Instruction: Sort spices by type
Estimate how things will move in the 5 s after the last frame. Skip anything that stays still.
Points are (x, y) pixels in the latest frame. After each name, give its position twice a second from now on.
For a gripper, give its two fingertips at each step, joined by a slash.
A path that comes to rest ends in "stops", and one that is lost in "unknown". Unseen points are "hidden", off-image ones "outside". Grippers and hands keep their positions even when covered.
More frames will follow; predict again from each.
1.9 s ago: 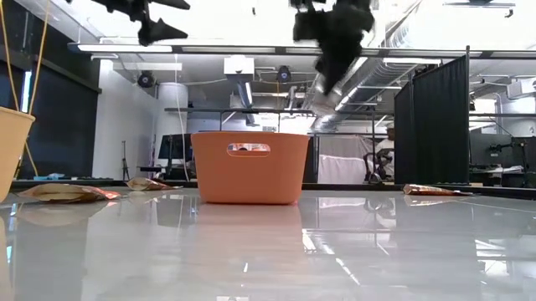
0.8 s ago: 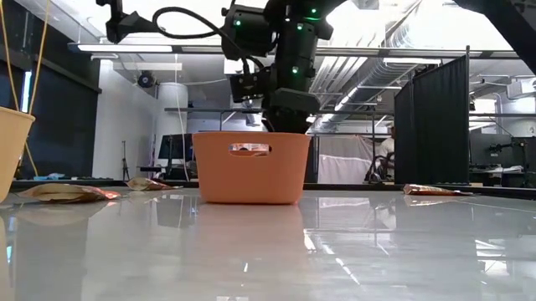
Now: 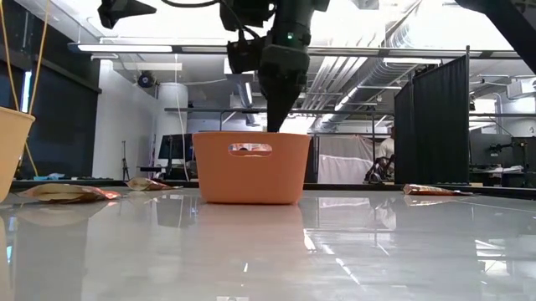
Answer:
robot's left gripper: (159, 13)/outside (151, 27)/outside (145, 36)/(148, 0) (145, 36)/(148, 1) (146, 34)/outside (146, 35)/outside (146, 35)/outside (148, 35)/(149, 0) (147, 38)/(148, 6) (163, 44)/(164, 15) (168, 42)/(170, 12)
robot's right gripper: (272, 137)/(272, 137) (270, 168)/(270, 167) (268, 174)/(268, 174) (253, 175)/(253, 175) (279, 166)/(279, 166) (286, 165)/(286, 165) (261, 160)/(261, 160) (269, 104)/(269, 104) (340, 46)/(340, 46) outside outside

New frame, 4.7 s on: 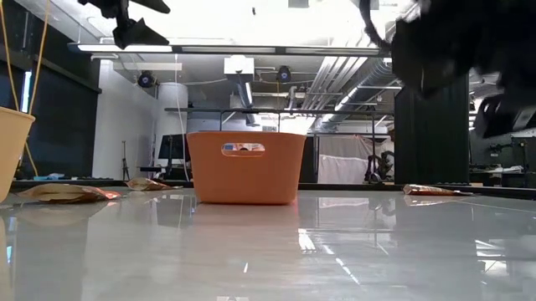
orange foil taco seasoning pouch: hidden (526, 232) (385, 225) stops
glass spice jar with orange label: hidden hidden hidden hidden hidden hidden (510, 178) (405, 180) (370, 181) stops
robot's left gripper: (169, 45)/(170, 16) (166, 41)/(169, 10) (166, 40)/(168, 9) (167, 40)/(168, 8) (167, 39)/(168, 7) (167, 40)/(168, 8) (168, 40)/(168, 9) (168, 34)/(163, 3) (170, 25)/outside (176, 35)/(171, 10) (177, 38)/(173, 14)
robot's right gripper: outside outside (361, 117)/(361, 117) outside outside outside outside (394, 160)/(394, 160) (363, 98)/(363, 98) (357, 124)/(387, 131) (355, 158)/(396, 160)

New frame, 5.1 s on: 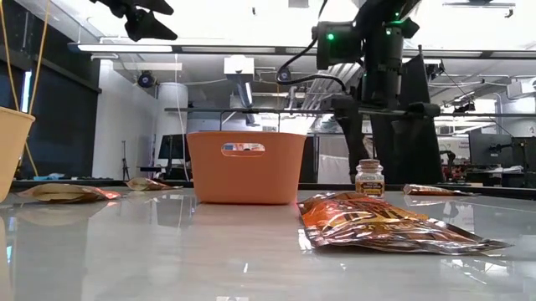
glass spice jar with orange label: (370, 181) (375, 181) (379, 181) (384, 181) (384, 181) (348, 131) (267, 113) (257, 147) (255, 156) hidden hidden
robot's left gripper: (177, 39)/(174, 16) (182, 56)/(185, 34) (185, 65)/(190, 44) (185, 64)/(190, 43) (185, 64)/(189, 43) (176, 45)/(179, 21) (161, 13)/outside (157, 20)/outside (154, 24)/outside (154, 25)/outside (76, 124)/(89, 104)
robot's right gripper: (355, 162)/(395, 164) (360, 182)/(400, 184) (369, 185)/(390, 186) (370, 184)/(390, 186) (370, 184)/(390, 186) (334, 135)/(350, 138) (256, 111)/(269, 118) (253, 160)/(265, 161) (246, 157)/(262, 160) (245, 124)/(260, 130) (320, 76)/(328, 77)

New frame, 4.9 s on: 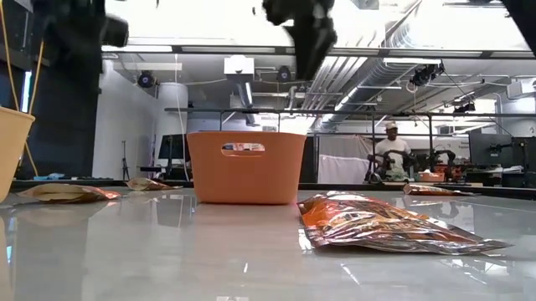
orange and tan seasoning pouch: (68, 193) (68, 193) (68, 193) (68, 192) (69, 191) (70, 192) (70, 192) (70, 192) (80, 192) (85, 146) (2, 72)
robot's left gripper: (99, 98)/(105, 74) (63, 176)/(100, 159) (53, 200)/(92, 192) (72, 199)/(74, 199) (127, 140)/(127, 140) (110, 125)/(112, 119) (86, 153)/(75, 139) (90, 181)/(96, 183) (92, 201)/(95, 207) (100, 155)/(100, 155) outside
robot's right gripper: (300, 81)/(308, 83) (355, 84)/(369, 87) (350, 87)/(365, 91) (347, 86)/(362, 90) (344, 85)/(359, 89) (334, 82)/(349, 88) (335, 85)/(351, 91) stops

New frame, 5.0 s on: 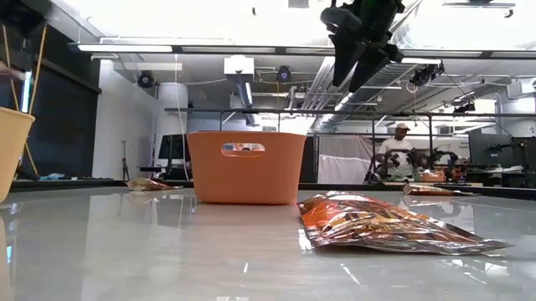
tan-bottomed seasoning pouch: (150, 185) (150, 185) (150, 185) (150, 185) (150, 185) (150, 185) (150, 185) (149, 184) (147, 183) (146, 182) (142, 132)
robot's left gripper: outside outside outside (27, 60)/(42, 47) (143, 119)/(151, 115) (140, 145)/(148, 144) (149, 154)/(171, 148) (157, 162)/(181, 160) (143, 183)/(168, 186) (140, 184)/(155, 188) (155, 141)/(155, 141)
robot's right gripper: (336, 87)/(350, 92) (336, 91)/(349, 96) (337, 93)/(349, 97) (336, 92)/(350, 98) (329, 89)/(347, 97) (334, 92)/(349, 99) (339, 100)/(350, 104) (337, 100)/(350, 105) (330, 97)/(343, 103) stops

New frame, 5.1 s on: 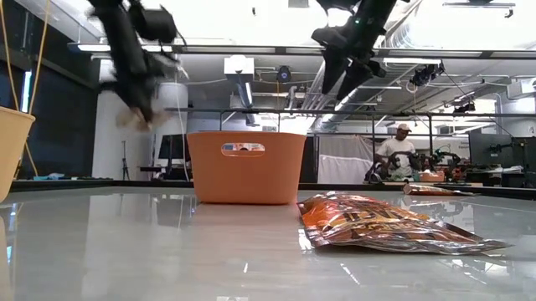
tan-bottomed seasoning pouch: (142, 120) (40, 67) hidden hidden hidden hidden hidden hidden hidden hidden hidden
robot's left gripper: (148, 124)/(148, 124) (39, 59)/(39, 59) outside outside outside (153, 27)/(163, 6) (216, 17)/outside outside outside outside outside
robot's right gripper: (325, 95)/(338, 100) (314, 104)/(325, 110) (312, 120)/(324, 125) (313, 119)/(324, 125) (310, 99)/(319, 109) (370, 86)/(366, 110) (367, 82)/(406, 109) (327, 107)/(375, 124) (306, 117)/(350, 133) (313, 117)/(401, 144) (322, 196)/(425, 208)

